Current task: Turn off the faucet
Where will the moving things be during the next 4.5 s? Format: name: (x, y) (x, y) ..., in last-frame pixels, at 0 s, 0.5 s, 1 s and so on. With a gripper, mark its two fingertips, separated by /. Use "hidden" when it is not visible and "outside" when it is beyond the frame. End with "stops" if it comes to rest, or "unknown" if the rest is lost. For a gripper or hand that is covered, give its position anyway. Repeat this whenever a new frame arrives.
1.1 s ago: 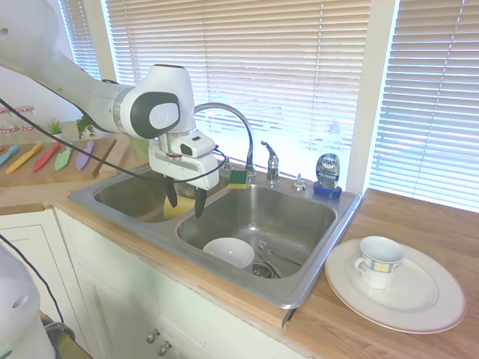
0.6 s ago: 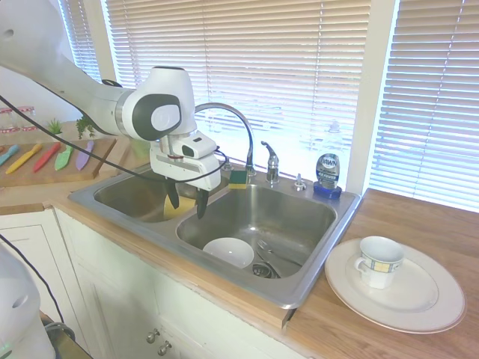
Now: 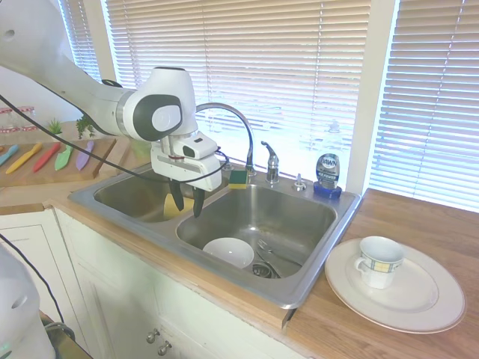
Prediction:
gripper: (199, 214)/(183, 207) (201, 204)/(193, 202) (227, 174)/(227, 174) (253, 144)/(253, 144) (262, 132)/(262, 132) (267, 139)/(267, 139) (265, 144)/(265, 144) (263, 150)/(263, 150) (257, 153)/(257, 153) (244, 175)/(244, 175)

